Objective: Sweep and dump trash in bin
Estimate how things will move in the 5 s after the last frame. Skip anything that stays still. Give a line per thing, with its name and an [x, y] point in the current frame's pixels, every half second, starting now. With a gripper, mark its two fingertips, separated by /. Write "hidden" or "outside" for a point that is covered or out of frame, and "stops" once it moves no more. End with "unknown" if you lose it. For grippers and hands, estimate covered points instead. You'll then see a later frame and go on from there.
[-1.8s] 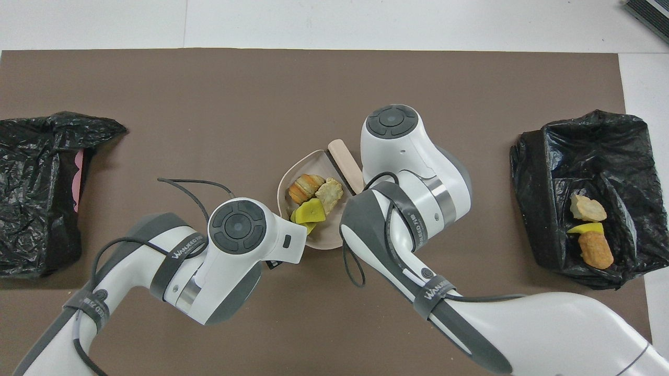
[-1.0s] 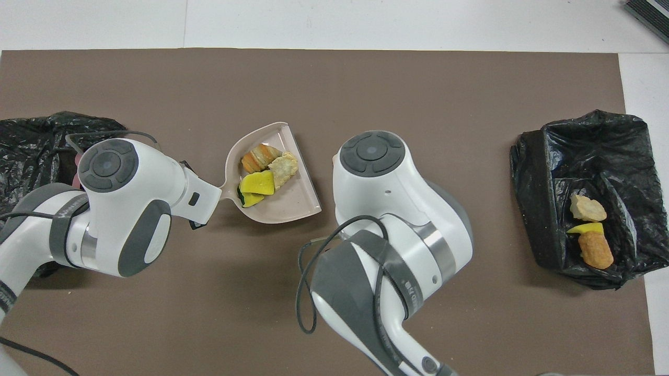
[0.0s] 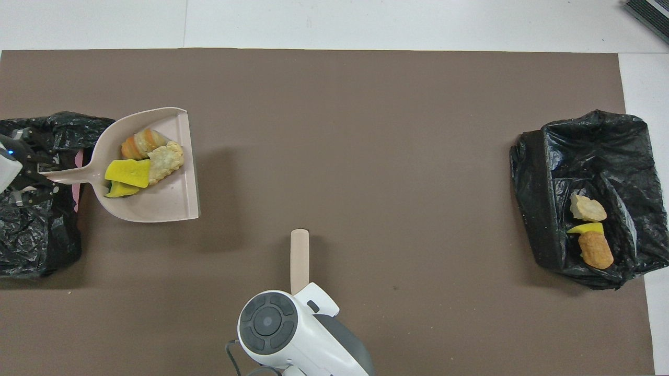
beige dustpan: [141, 167] [66, 177] [10, 196] hidden hidden hidden hidden [38, 159] [103, 148] [192, 153] [267, 158]
beige hand brush: [300, 291] [307, 303] [318, 310] [320, 312] stops
striped orange bread roll: [142, 144] [78, 151] hidden hidden [4, 172] hidden hidden hidden hidden hidden hidden
pale pastry piece: [164, 162] [92, 172] [8, 190] [10, 195] [8, 198] [6, 197] [6, 196] hidden hidden hidden [6, 196]
yellow sponge piece: [127, 176] [59, 185] hidden hidden hidden [2, 169] [2, 169] hidden hidden hidden [2, 169]
robot's left gripper: [64, 185]/[63, 170] outside outside outside outside outside outside outside [36, 208]/[20, 197] [160, 218]/[143, 212] [254, 215]/[238, 212]
robot's right gripper: [307, 345]/[295, 345] [316, 355]/[304, 355] [326, 364]/[314, 364] [332, 364]/[319, 364] [340, 357]/[312, 357] [338, 293]/[301, 286] [404, 213]/[367, 199] [482, 185]/[437, 174] [564, 200]/[505, 187] [583, 195]/[522, 180] [604, 190]/[539, 178]

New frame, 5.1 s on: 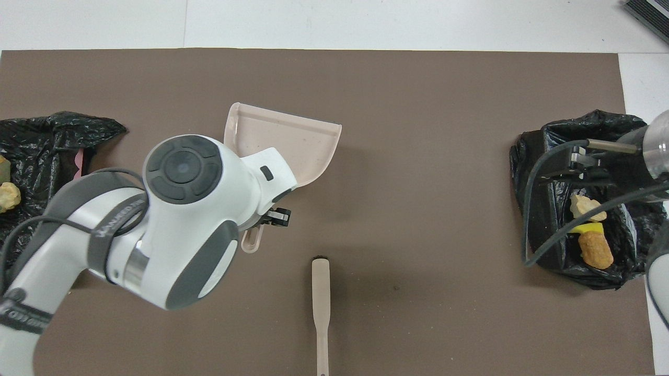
beige dustpan: [280, 159] [312, 166] stops
robot's left gripper: [266, 216]/[251, 213] [311, 214]/[298, 212] [313, 212]/[299, 211] [313, 204]/[275, 202] [257, 171]/[217, 172] [186, 154]/[143, 153] [131, 156]/[83, 153] [117, 156]/[67, 158] [110, 162]/[58, 162] [85, 171]/[28, 165] [74, 187]/[15, 181]
robot's right gripper: [608, 189]/[543, 177] [640, 192]/[574, 176] [654, 197]/[586, 179] [649, 195]/[582, 184] stops

